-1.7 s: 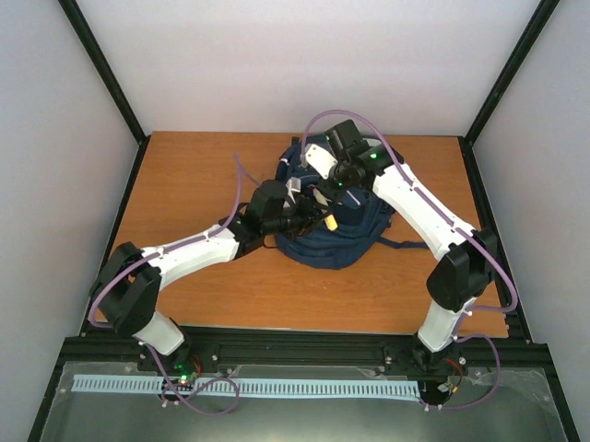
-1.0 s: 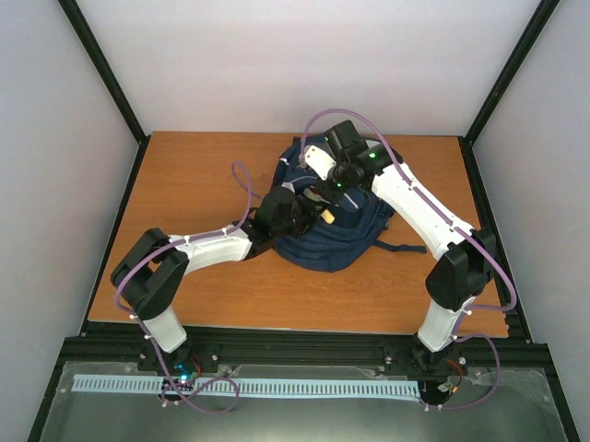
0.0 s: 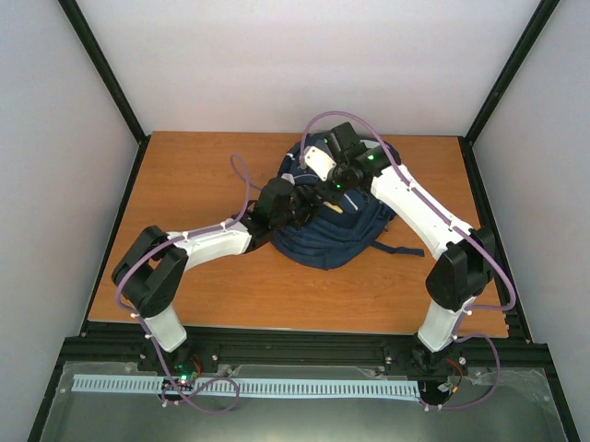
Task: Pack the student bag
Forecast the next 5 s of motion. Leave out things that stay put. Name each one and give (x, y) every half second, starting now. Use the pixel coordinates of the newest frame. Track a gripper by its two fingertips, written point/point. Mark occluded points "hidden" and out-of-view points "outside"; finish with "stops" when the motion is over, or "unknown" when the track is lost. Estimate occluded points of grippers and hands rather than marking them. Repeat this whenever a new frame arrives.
navy blue backpack: (336, 201) (339, 202) (341, 204) (342, 207) (343, 211) stops
robot's left gripper: (321, 205)/(328, 194) (307, 219)/(321, 207) (269, 225)/(290, 221) (275, 239)/(293, 240) (279, 227)/(295, 234) (287, 219)/(299, 230) (287, 234)/(293, 242) (288, 235)/(293, 241) (291, 242)/(292, 243) (308, 255)/(308, 256) (334, 263)/(334, 264)
robot's right gripper: (319, 188)/(319, 188) (318, 194)/(319, 192) (328, 221)/(328, 220) (330, 247)/(336, 227) (318, 249)/(323, 236) (326, 236)/(334, 224) (335, 230)/(344, 218) (335, 231)/(343, 219) (335, 231)/(343, 219) (335, 236)/(343, 227) (336, 235)/(343, 227)

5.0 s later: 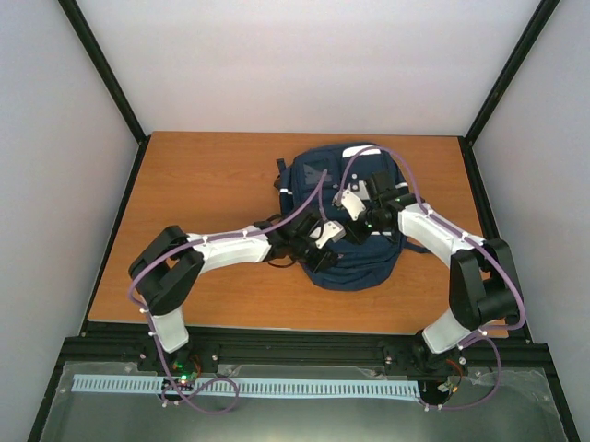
robot's left gripper: (336, 263)/(337, 264) (366, 256)/(370, 259) (359, 255)/(368, 262) (331, 255)/(344, 262) (325, 252)/(338, 257) (324, 250)/(337, 255) (329, 255)/(340, 258) (334, 261)/(345, 264) (340, 265)/(349, 267) (340, 264)/(348, 267) (336, 262)/(347, 265)
robot's right gripper: (337, 235)/(344, 227) (378, 216)/(390, 207) (386, 244)/(401, 232) (372, 251)/(385, 240) (368, 255)/(381, 245) (369, 263)/(379, 255) (364, 265)/(378, 256) (366, 256)/(381, 248) (365, 255)/(379, 247) (361, 262)/(371, 255) (375, 256)/(376, 255)

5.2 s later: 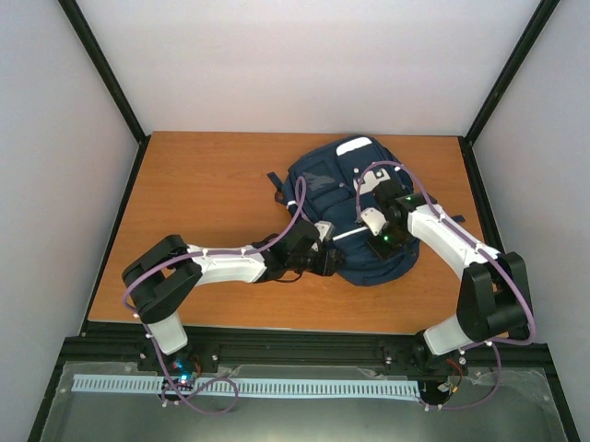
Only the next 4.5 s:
robot's left gripper: (331, 259)/(344, 263) (327, 243)/(340, 250) (331, 240)/(340, 254) (353, 241)/(355, 249) (353, 245)/(353, 245) (344, 248)/(344, 249) (336, 253)/(336, 253) (331, 252)/(333, 256) (316, 223)/(337, 246) (270, 192)/(307, 208)
robot's right gripper: (377, 253)/(377, 253) (379, 256)/(380, 256) (379, 256)/(380, 256) (380, 257)/(381, 257) (388, 256)/(389, 256) (414, 249)/(414, 248) (421, 230)/(421, 229) (416, 206)/(417, 205) (396, 191)/(424, 179) (397, 185)/(432, 176)

